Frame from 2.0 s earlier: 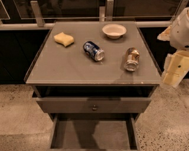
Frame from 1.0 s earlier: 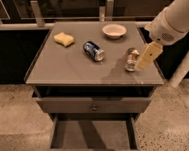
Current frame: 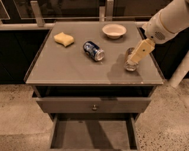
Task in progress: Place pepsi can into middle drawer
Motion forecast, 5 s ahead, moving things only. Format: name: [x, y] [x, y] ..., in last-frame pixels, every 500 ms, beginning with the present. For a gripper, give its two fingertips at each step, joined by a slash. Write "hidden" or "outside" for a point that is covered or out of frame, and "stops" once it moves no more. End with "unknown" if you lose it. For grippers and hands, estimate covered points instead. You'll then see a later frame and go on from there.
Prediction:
blue pepsi can: [94, 51] [94, 51] [94, 51] [94, 51] [94, 51] [94, 51] [94, 51] [92, 51] [89, 52] stops
robot gripper with yellow fingers: [129, 63]/[142, 27] [119, 62]/[135, 31] [111, 62]/[129, 34] [106, 62]/[123, 36] [100, 63]/[118, 39] [93, 66]/[109, 44] [86, 68]/[102, 46] [86, 65]/[98, 48] [87, 62]/[95, 51] stops

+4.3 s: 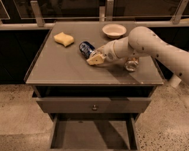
blue pepsi can: [89, 51] [89, 52] [91, 50] [95, 48] [101, 50] [108, 54] [113, 56] [114, 56] [116, 70] [119, 89] [122, 104]
robot gripper with yellow fingers: [87, 61]/[95, 51] [87, 61]/[95, 51] [90, 60]/[96, 50] [97, 59]/[102, 47] [103, 63]/[110, 47] [110, 70]/[119, 52] [114, 73]/[123, 55] [115, 74]/[125, 55] [116, 87]/[127, 69] [117, 107]/[130, 89] [118, 121]/[131, 105]

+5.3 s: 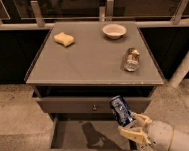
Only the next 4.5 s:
blue pepsi can: [123, 112] [122, 115] [120, 122] [117, 134] [115, 139] [113, 138] [111, 134] [111, 131] stops
robot gripper with yellow fingers: [119, 128]/[132, 114] [118, 131]/[131, 117] [116, 138]/[128, 125] [114, 148]/[125, 139] [111, 150]/[123, 145] [109, 149]/[120, 144] [108, 144]/[118, 140] [107, 140]/[118, 136] stops

